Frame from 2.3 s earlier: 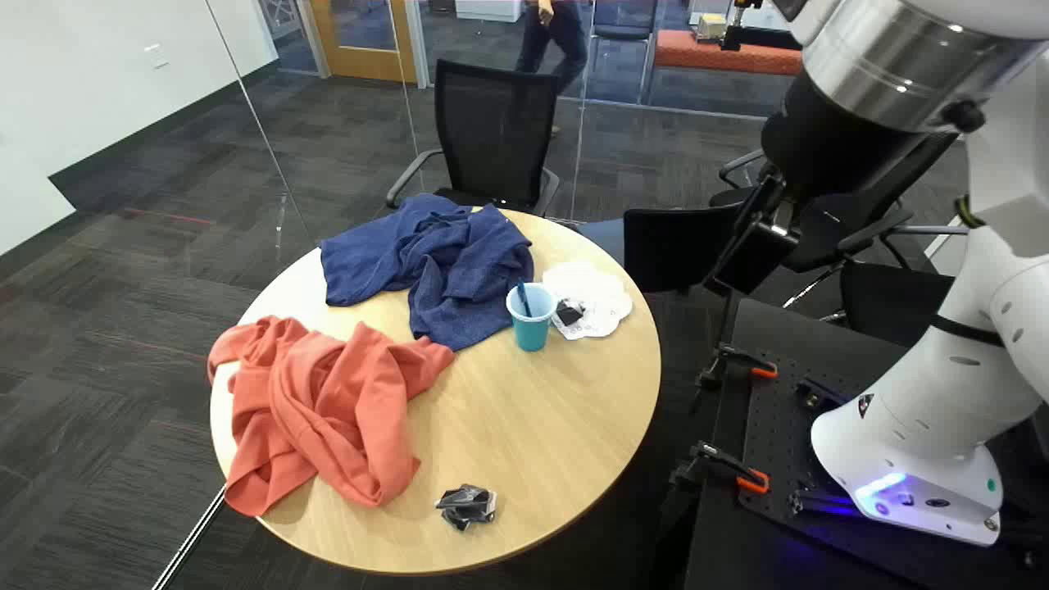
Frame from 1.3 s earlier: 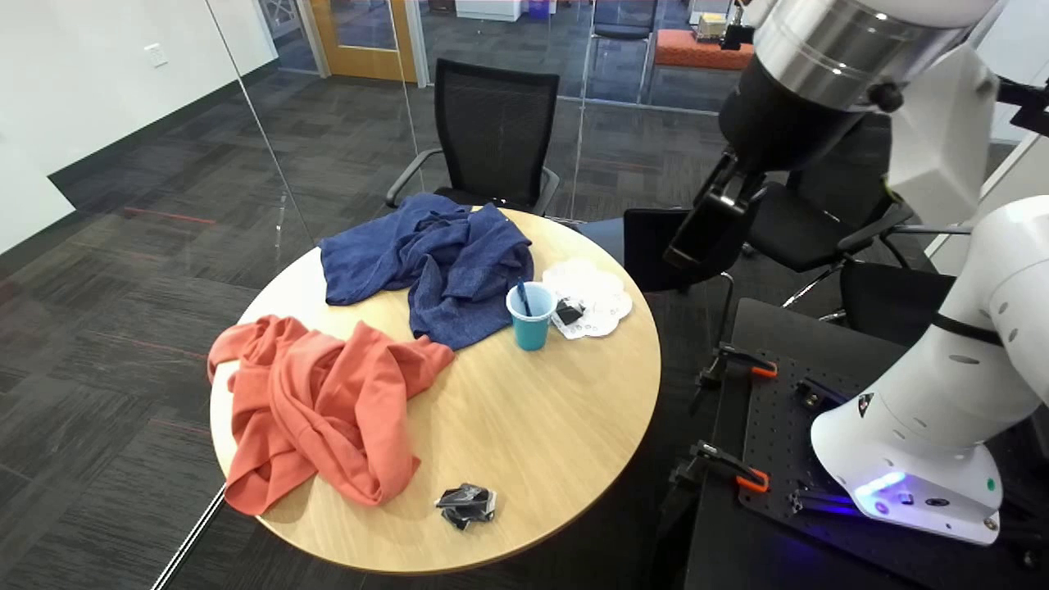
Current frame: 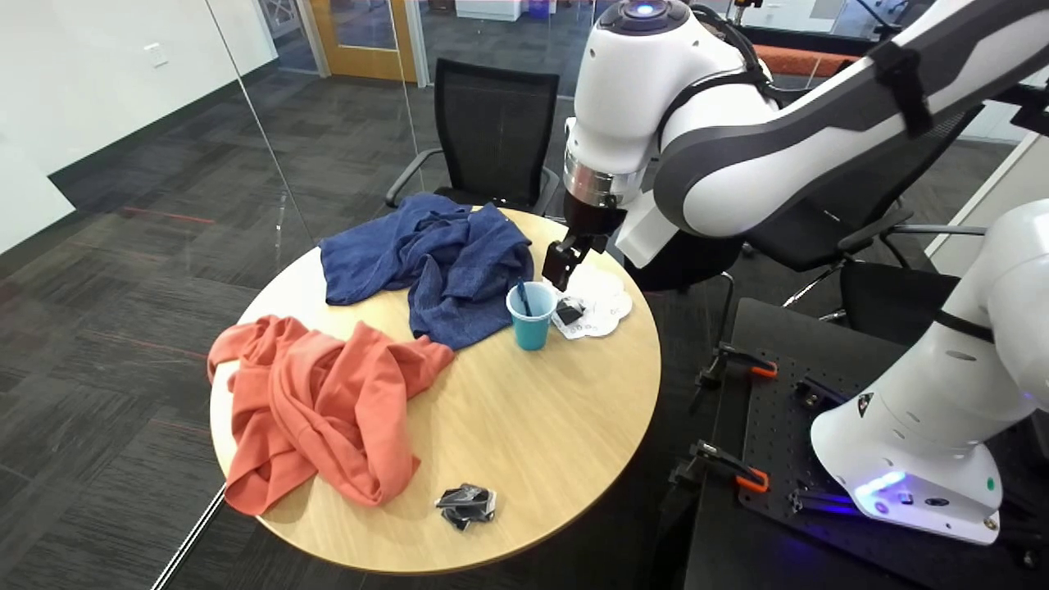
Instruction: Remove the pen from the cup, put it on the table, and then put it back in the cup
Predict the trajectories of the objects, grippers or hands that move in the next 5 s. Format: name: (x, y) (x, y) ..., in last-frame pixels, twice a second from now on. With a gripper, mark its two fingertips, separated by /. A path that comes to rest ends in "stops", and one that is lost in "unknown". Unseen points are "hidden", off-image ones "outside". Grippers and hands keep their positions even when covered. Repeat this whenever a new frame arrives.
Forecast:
gripper: (593, 250)/(559, 285) (592, 252)/(558, 287) (591, 254)/(555, 284) (569, 258)/(532, 282) (553, 270)/(517, 291) (551, 272)/(515, 293) (552, 272)/(520, 291) (546, 287)/(532, 296) (542, 292)/(527, 300) (536, 293)/(524, 300) (532, 296)/(520, 303)

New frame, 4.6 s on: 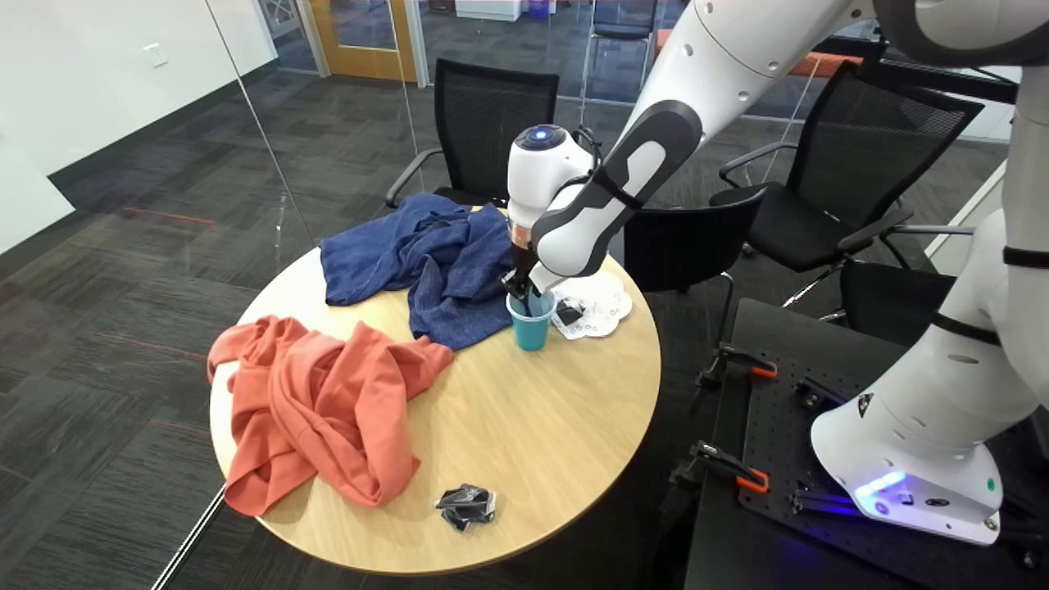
blue pen: (526, 308) (526, 308) (526, 308) (526, 307) (530, 292) (532, 273) (528, 265) (525, 282) (537, 317) (530, 338) (520, 350)
gripper: (535, 293)/(523, 301) (531, 296)/(519, 303) (526, 299)/(520, 302) (522, 296)/(517, 299) (532, 275)/(526, 278) (538, 244)/(532, 248) (532, 241)/(526, 245) (525, 267)/(521, 272) (538, 308)/(535, 315) (524, 324)/(520, 331) (518, 336)/(515, 343)

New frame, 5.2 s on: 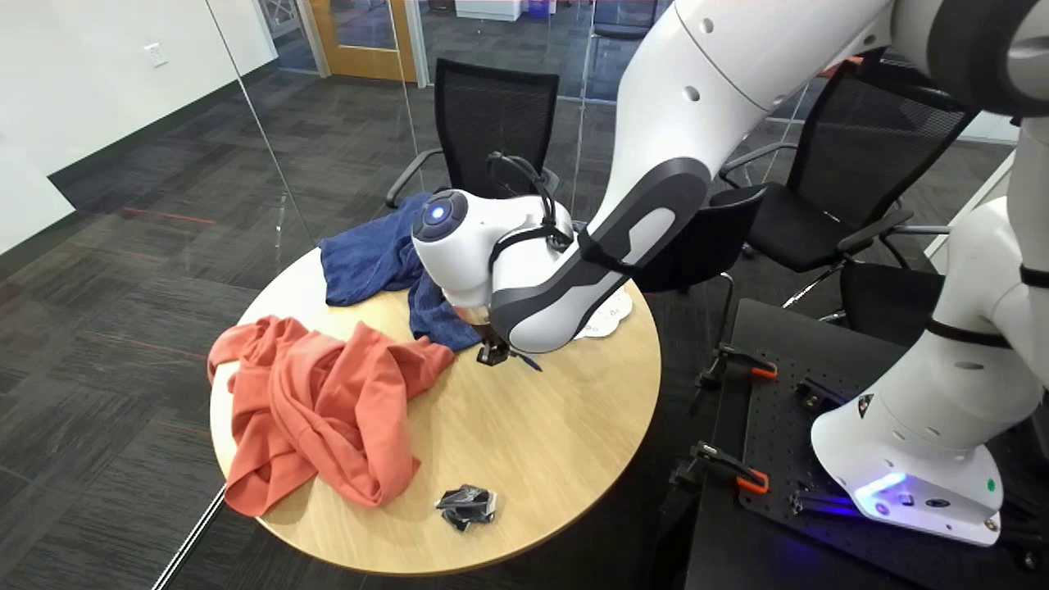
blue pen: (516, 354) (505, 379) stops
gripper: (514, 345)/(511, 352) (504, 354)/(498, 370) (502, 340)/(488, 380) (497, 332)/(490, 377) (488, 331)/(490, 374) (485, 334)/(486, 376) (479, 348)/(477, 388) (479, 351)/(475, 390) (483, 353)/(479, 390) (484, 362)/(480, 388) (481, 375)/(480, 382)

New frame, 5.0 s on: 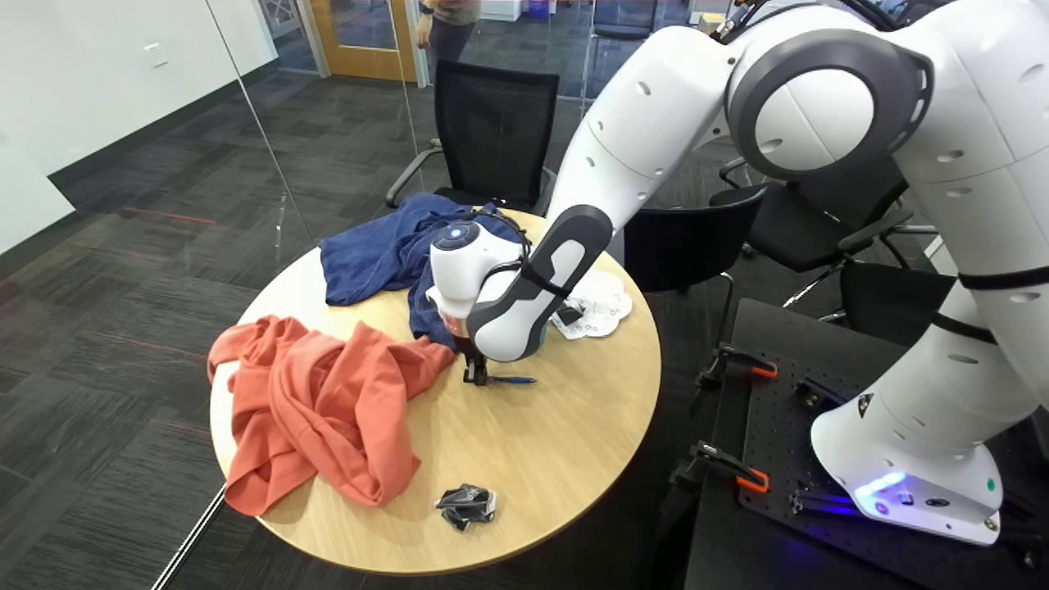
blue pen: (502, 379) (489, 364) (479, 336) (481, 310) (510, 290) (539, 271) (561, 262) (560, 262) (547, 255) (534, 249) (523, 249)
gripper: (481, 375)/(480, 382) (467, 358)/(465, 364) (454, 328)/(453, 335) (453, 302)/(451, 309) (477, 279)/(474, 285) (512, 256)/(509, 263) (533, 246)/(530, 252) (533, 247)/(530, 253) (523, 239)/(518, 245) (514, 222)/(507, 227) (511, 212)/(503, 216)

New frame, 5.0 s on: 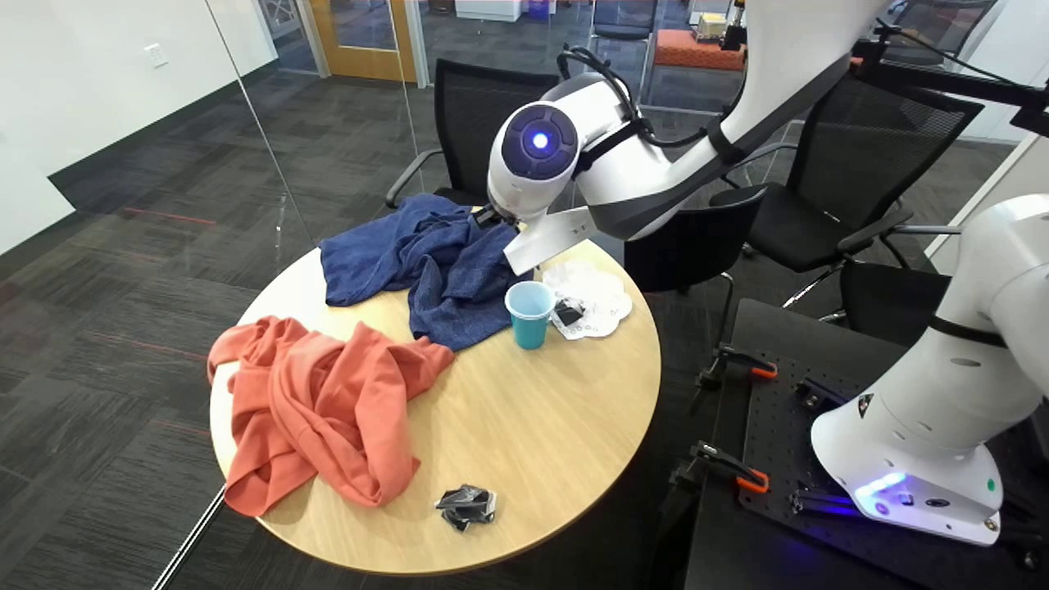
gripper: (511, 212)/(503, 216) (515, 209)/(507, 212) (523, 201)/(514, 204) (521, 205)/(512, 207) (521, 207)/(512, 209) (523, 212)/(514, 213) (523, 228)/(515, 229) (523, 246)/(514, 247) (521, 261)/(513, 262) (520, 275)/(512, 276) (526, 281)/(512, 282)

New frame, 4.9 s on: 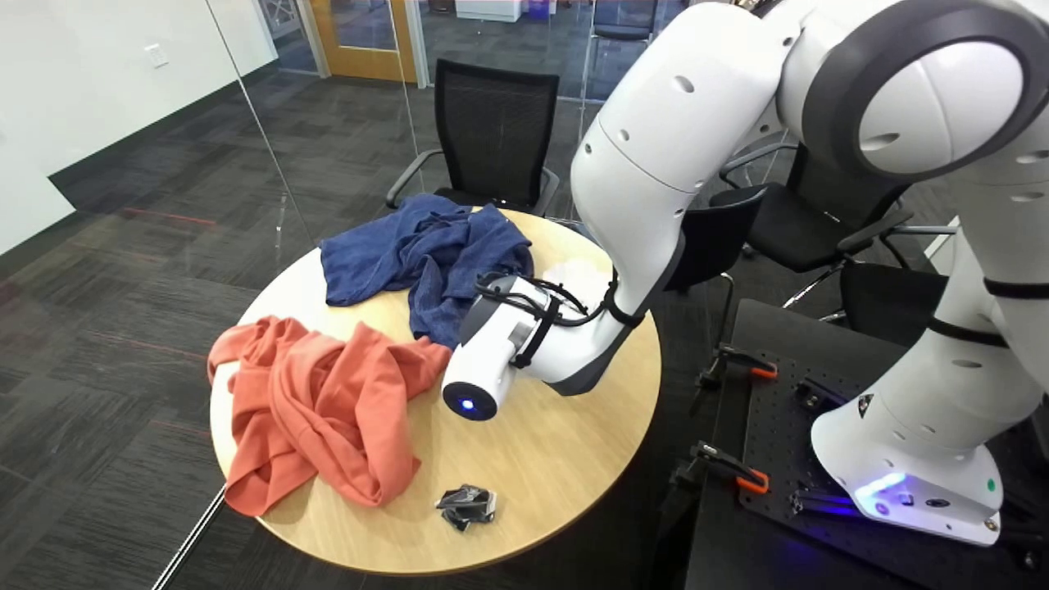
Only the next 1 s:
gripper: (523, 282)/(514, 283) (535, 268)/(502, 268) (544, 233)/(496, 229)

